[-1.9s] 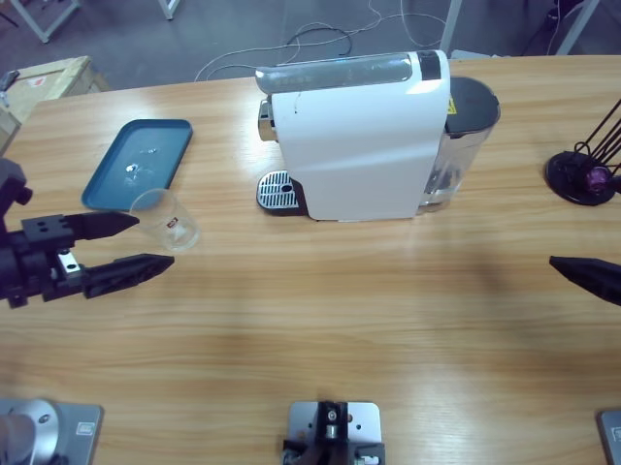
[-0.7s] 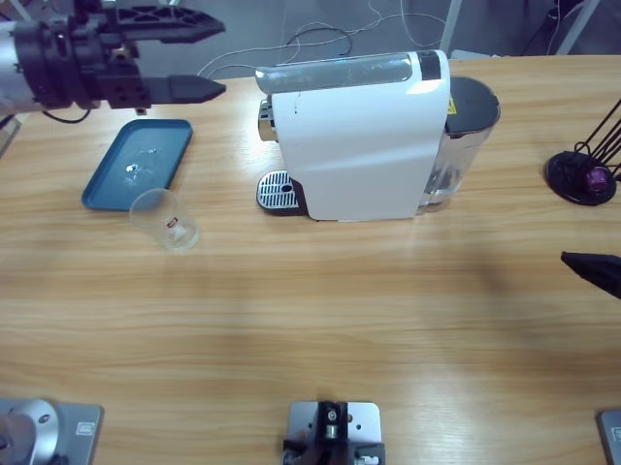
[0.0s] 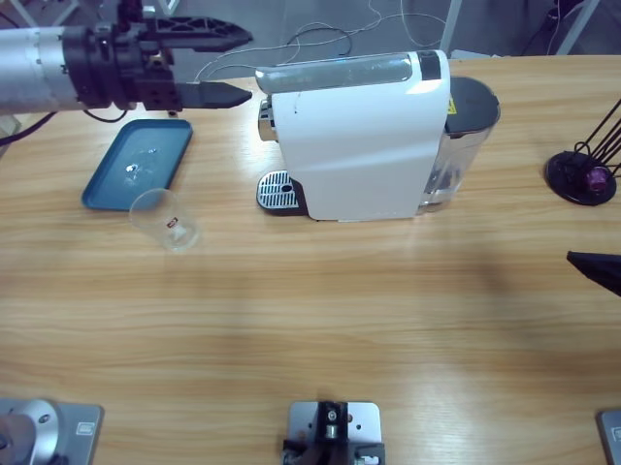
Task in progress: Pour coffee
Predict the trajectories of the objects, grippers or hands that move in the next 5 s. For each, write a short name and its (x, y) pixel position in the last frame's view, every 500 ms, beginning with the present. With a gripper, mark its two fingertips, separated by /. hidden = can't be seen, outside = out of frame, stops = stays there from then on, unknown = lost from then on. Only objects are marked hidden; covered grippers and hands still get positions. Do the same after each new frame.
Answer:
silver coffee machine lever: (335, 73) (335, 73) (347, 46) (404, 21) stops
left gripper: (253, 38)/(252, 95) (263, 37)/(262, 80) (266, 34)/(266, 44) outside (32, 201)/(75, 222) (42, 201)/(86, 222) stops
right gripper: (567, 255)/(619, 178) (568, 255)/(619, 178) (573, 253)/(619, 178) (597, 234)/(618, 175) (612, 184)/(610, 166) (610, 177)/(603, 169) (598, 175)/(593, 164) (592, 176)/(590, 160) (589, 179)/(590, 157) (586, 181)/(589, 154) (587, 176)/(588, 150)

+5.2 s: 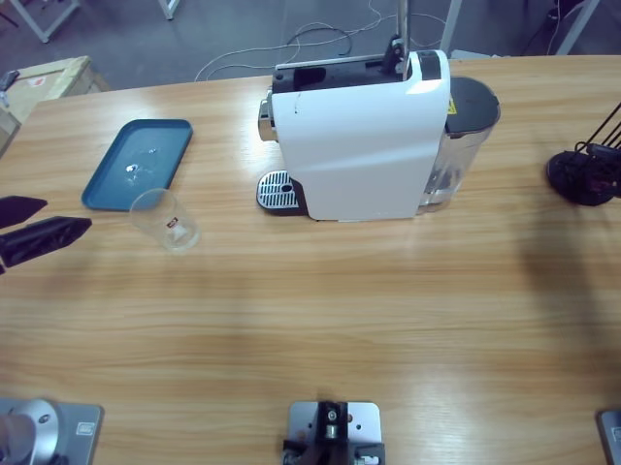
right gripper: (587, 174)/(587, 148) (589, 182)/(597, 161) (589, 179)/(595, 156) (588, 177)/(593, 154) (587, 176)/(590, 153) outside (590, 174)/(585, 163) (591, 173)/(587, 160) (581, 178)/(585, 163) (581, 182)/(587, 165) (583, 185)/(590, 167)

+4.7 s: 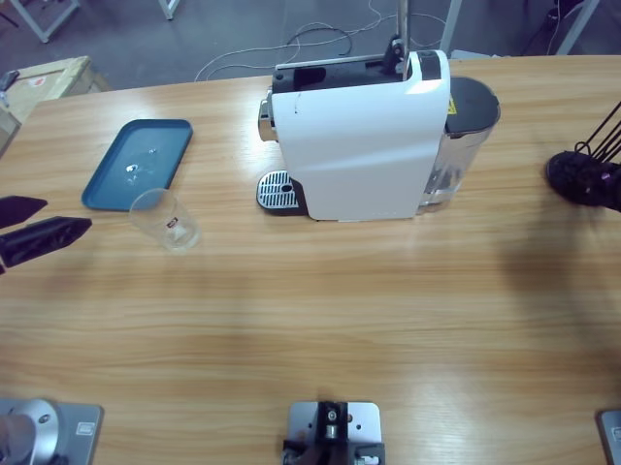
purple coffee capsule: (600, 178) (600, 178) (600, 178) (601, 178) (605, 179) (608, 179) hidden hidden hidden (277, 29) (289, 48)
right gripper: (582, 184)/(590, 167) (583, 185)/(590, 167) (584, 186)/(591, 167) (586, 191)/(595, 170) (593, 190)/(600, 171) (598, 190)/(604, 172) outside outside outside (272, 23)/(280, 15) (286, 50)/(294, 39)

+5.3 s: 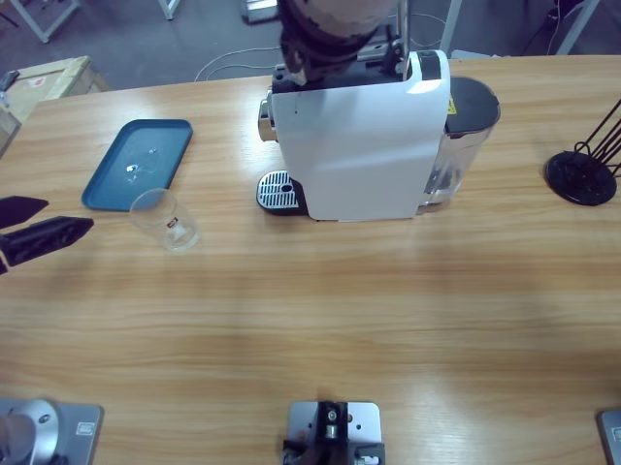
right gripper: (298, 75)/(300, 59) (299, 78)/(300, 63) (298, 77)/(299, 63) (295, 70)/(295, 56) (301, 79)/(301, 66) (304, 82)/(304, 69) (306, 82)/(306, 69) (307, 82)/(307, 68) (305, 81)/(303, 67) (300, 82)/(310, 68) (274, 86)/(333, 68)

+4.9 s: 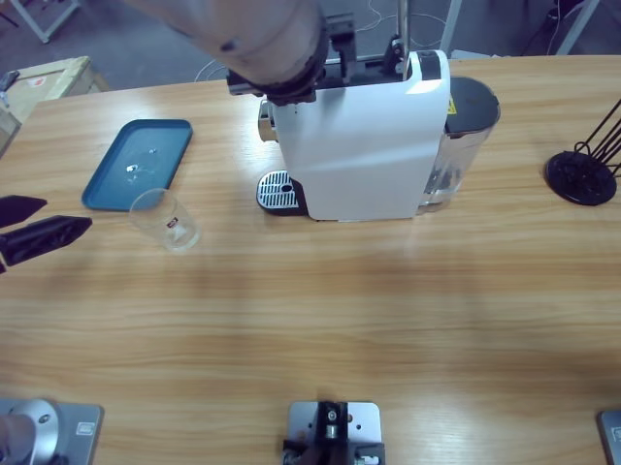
silver coffee machine lever: (404, 21) (405, 21) (408, 21) (408, 21) (404, 21) (390, 19) (361, 25) (338, 42) (331, 56) (330, 59) (330, 62)
right gripper: (274, 86)/(333, 68) outside outside outside outside outside outside (293, 31)/(297, 23) (287, 51)/(290, 43) (290, 59)/(292, 50) (290, 64)/(292, 55)

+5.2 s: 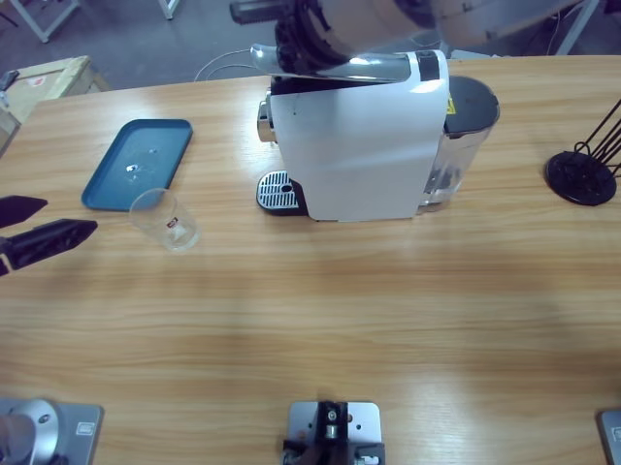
clear glass cup: (165, 220) (165, 220) (165, 220) (165, 220) (166, 220) (174, 215) (206, 191) (247, 170) (266, 170) (263, 170) (260, 171)
left gripper: (48, 202)/(98, 224) (50, 203)/(99, 225) (52, 200)/(102, 224) (75, 196)/(127, 217) (124, 195)/(172, 212) (167, 190)/(205, 211) (195, 171)/(238, 191) (240, 150)/(277, 171) (261, 149)/(295, 171) (190, 141)/(230, 169) (120, 133)/(165, 168)
right gripper: (289, 65)/(291, 56) (288, 74)/(290, 65) (323, 91)/(325, 75) (376, 105)/(379, 79) outside outside outside outside outside outside outside

